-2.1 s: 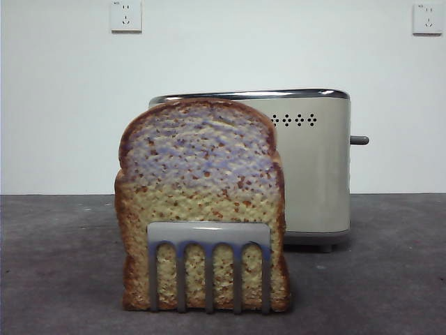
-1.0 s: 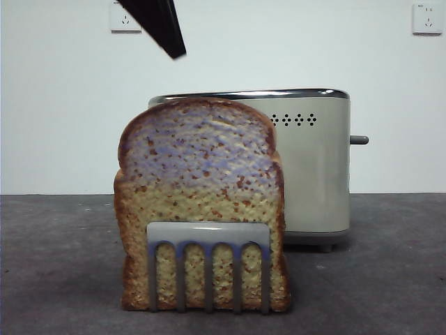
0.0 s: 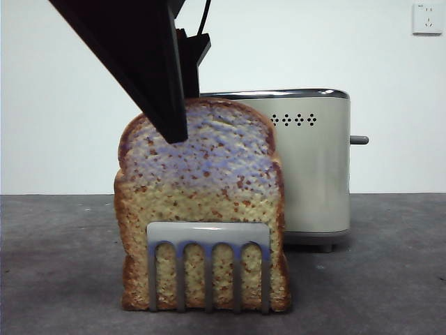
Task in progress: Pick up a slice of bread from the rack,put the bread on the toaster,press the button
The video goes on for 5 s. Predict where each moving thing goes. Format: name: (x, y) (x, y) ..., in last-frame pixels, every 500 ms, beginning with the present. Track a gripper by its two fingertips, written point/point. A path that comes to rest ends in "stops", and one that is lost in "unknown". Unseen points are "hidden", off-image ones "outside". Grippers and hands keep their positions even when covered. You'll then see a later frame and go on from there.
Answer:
slice of bread: (202, 206) (202, 204) (216, 141) (249, 8) (230, 5) (238, 23) (240, 41) (234, 57) (243, 80) (249, 99) (251, 102)
left gripper: (183, 142)/(178, 140) (185, 158)/(182, 159) (183, 149)/(180, 150) outside outside outside (223, 12)/(221, 13) (218, 36)/(217, 37) (228, 55)/(227, 55) (233, 56)/(231, 54) outside

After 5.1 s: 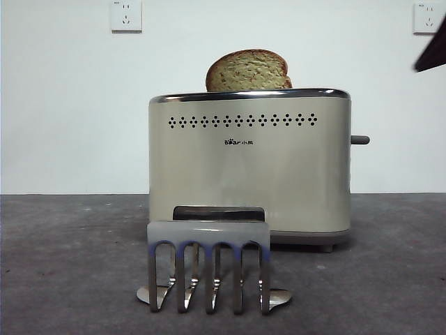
slice of bread: (251, 102) (251, 102) (251, 107) (250, 112) (249, 114) (249, 124) (249, 134) (249, 142) stops
grey toaster lever: (359, 140) (359, 140) (360, 145) (359, 149) (358, 152) (358, 161) (358, 170) (357, 184) stops
right gripper: (414, 67)/(416, 70) (356, 107)/(358, 110) (357, 136)/(359, 138) (366, 144)/(368, 147) (365, 147)/(367, 150) (349, 151)/(351, 154) (347, 159)/(349, 163) (346, 173)/(348, 177) stops

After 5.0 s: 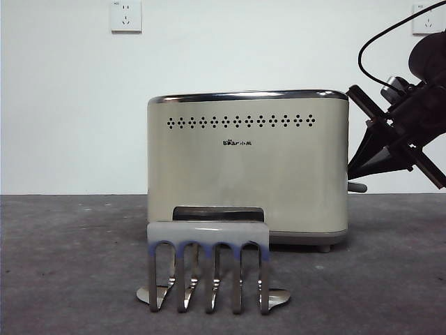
slice of bread: (249, 144) (250, 120) (250, 105) stops
grey toaster lever: (357, 187) (358, 160) (358, 142) stops
right gripper: (344, 176)/(347, 180) (362, 127)/(365, 130) outside outside outside outside outside outside outside outside outside

